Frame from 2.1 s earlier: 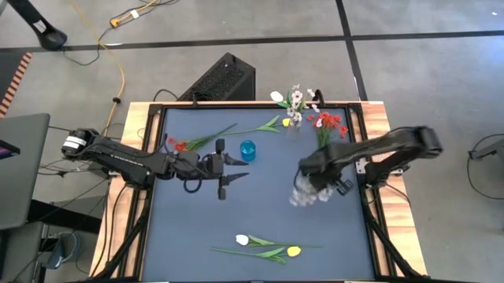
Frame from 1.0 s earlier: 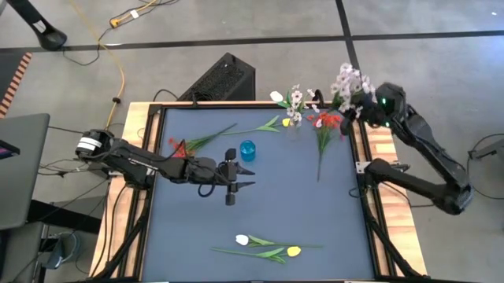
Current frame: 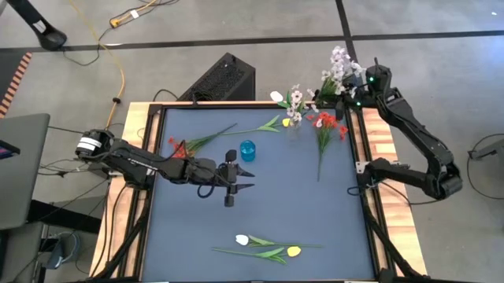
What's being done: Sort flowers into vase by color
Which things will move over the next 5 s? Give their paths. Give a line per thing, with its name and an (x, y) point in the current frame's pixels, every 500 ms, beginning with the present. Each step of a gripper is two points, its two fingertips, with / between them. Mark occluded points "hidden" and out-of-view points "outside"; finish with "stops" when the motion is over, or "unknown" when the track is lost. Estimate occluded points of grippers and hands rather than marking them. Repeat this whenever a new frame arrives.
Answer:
white blossom bunch: (328, 87) (327, 88) (324, 90) (319, 92) (315, 94) (310, 96) (306, 98) (302, 99) (299, 100) (296, 102) (294, 102)
white tulip: (284, 107) (283, 107) (283, 106) (289, 103) (295, 100) (300, 97) (296, 98) (292, 98) (288, 102) (286, 107) (284, 110)
robot's right gripper: (318, 97)/(319, 96) (317, 98)/(317, 97) (315, 99)/(315, 99) (308, 102)/(308, 102) (306, 104)/(307, 103) (308, 106)/(308, 106) (300, 111)/(300, 111) (299, 116)/(301, 113) (306, 118)/(310, 111) (311, 116)/(315, 109) (310, 111)/(314, 107)

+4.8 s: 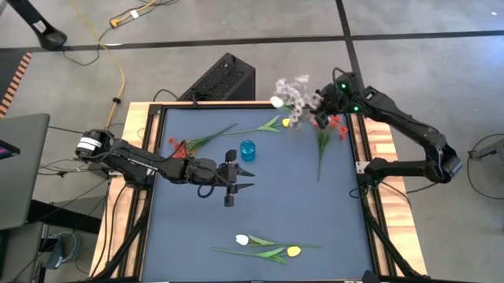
robot's right gripper: (309, 112)/(314, 106) (306, 111)/(307, 110) (303, 113)/(308, 109) (303, 107)/(310, 106) (304, 109)/(311, 108) (308, 107)/(309, 107) (310, 100)/(311, 100) (312, 90)/(312, 90) (334, 70)/(334, 70) (317, 106)/(317, 106) (308, 180)/(308, 179)

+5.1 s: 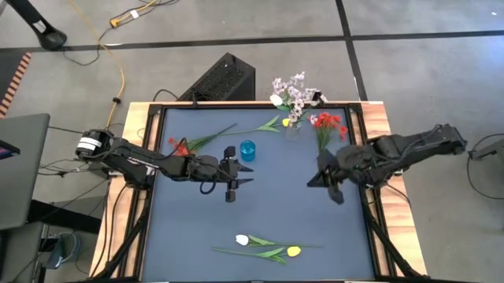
white tulip: (268, 242) (268, 242) (268, 242) (268, 242) (268, 242) (268, 242) (267, 241) (277, 209) (301, 179) (331, 123) (343, 92)
robot's left gripper: (253, 172)/(254, 179) (250, 200)/(249, 207) (251, 193)/(251, 200) (250, 197)/(250, 204) (249, 201)/(248, 209) (248, 202)/(247, 209) (247, 200)/(246, 208) (248, 196)/(248, 203) (248, 193)/(248, 200) (248, 189)/(248, 196) (253, 182)/(253, 189)
robot's right gripper: (308, 185)/(308, 184) (299, 214)/(299, 214) (306, 237)/(306, 236) (283, 239)/(282, 237) (273, 247)/(272, 239) (275, 247)/(275, 239) (275, 242)/(275, 238) (282, 213)/(282, 213) (301, 185)/(301, 184) (327, 126)/(327, 126) (336, 96)/(336, 96)

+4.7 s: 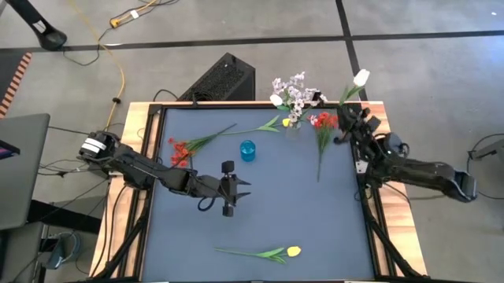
white tulip: (347, 94) (339, 91) (330, 87) (322, 84) (320, 83) (317, 83) (311, 88) (305, 91) (302, 94) (300, 98) (299, 102)
robot's right gripper: (337, 105)/(337, 105) (332, 95)/(332, 95) (321, 90)/(321, 90) (316, 91)/(316, 91) (316, 89)/(316, 89) (312, 91)/(312, 91) (307, 96)/(307, 96) (303, 100)/(303, 100) (300, 103)/(300, 103) (299, 106)/(299, 106) (301, 111)/(301, 111)

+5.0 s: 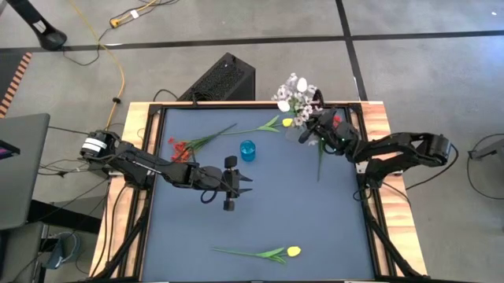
white blossom bunch: (293, 105) (293, 103) (293, 101) (294, 100) (299, 104) (307, 111) (310, 125) (316, 147) (321, 162) (312, 169) (310, 171)
white tulip: (299, 102) (303, 103) (305, 103) (306, 102) (312, 107) (319, 113) (320, 122) (319, 137) (320, 152) (320, 162) (320, 166)
white tulip: (288, 114) (286, 112) (285, 109) (285, 108) (291, 114) (298, 123) (297, 136) (306, 155) (315, 166) (306, 171) (303, 173)
pale pink blossom sprig: (302, 117) (301, 114) (300, 111) (299, 109) (303, 115) (309, 123) (309, 137) (311, 154) (313, 165) (306, 170) (304, 172)
robot's left gripper: (252, 181)/(252, 188) (253, 181)/(252, 188) (252, 181)/(252, 188) (252, 181)/(252, 188) (252, 181)/(252, 188) (251, 186)/(251, 193) (231, 186)/(231, 193) (218, 181)/(218, 188) (218, 180)/(218, 187) (234, 173)/(234, 180) (251, 161)/(251, 168)
robot's right gripper: (301, 111)/(301, 111) (300, 112)/(301, 111) (300, 112)/(302, 110) (303, 115)/(307, 111) (306, 117)/(314, 110) (317, 119)/(326, 113) (317, 135)/(325, 129) (310, 152)/(316, 145) (312, 143)/(319, 136) (312, 144)/(319, 137) (307, 145)/(314, 137)

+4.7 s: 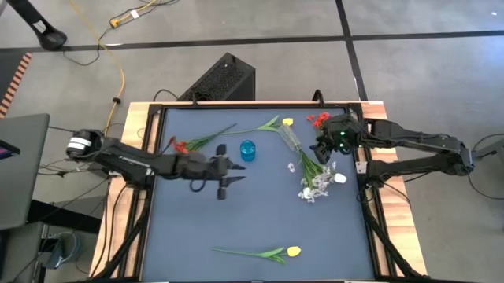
white blossom bunch: (310, 171) (310, 171) (310, 171) (309, 171) (307, 168) (306, 167) (306, 167) (306, 167) (306, 167) (311, 168) (323, 158)
white tulip: (320, 166) (320, 166) (320, 166) (319, 165) (317, 163) (316, 161) (315, 161) (315, 160) (314, 160) (319, 160) (330, 148)
white tulip: (303, 173) (303, 173) (303, 173) (303, 172) (302, 170) (302, 168) (301, 169) (301, 169) (300, 168) (306, 170) (320, 163)
pale pink blossom sprig: (304, 172) (304, 172) (304, 172) (303, 172) (301, 171) (300, 170) (300, 170) (299, 170) (300, 169) (306, 172) (318, 165)
robot's left gripper: (246, 169)/(246, 176) (250, 160)/(251, 167) (251, 162)/(252, 169) (249, 164)/(249, 171) (249, 164)/(249, 171) (249, 165)/(249, 172) (248, 169)/(248, 175) stops
robot's right gripper: (310, 148)/(316, 140) (305, 146)/(313, 140) (298, 150)/(306, 145) (293, 151)/(301, 145) (293, 153)/(300, 148) (292, 148)/(296, 145) (291, 147)/(296, 144) (287, 149)/(295, 142) (287, 149)/(295, 143) (293, 153)/(298, 150) (297, 145)/(301, 139)

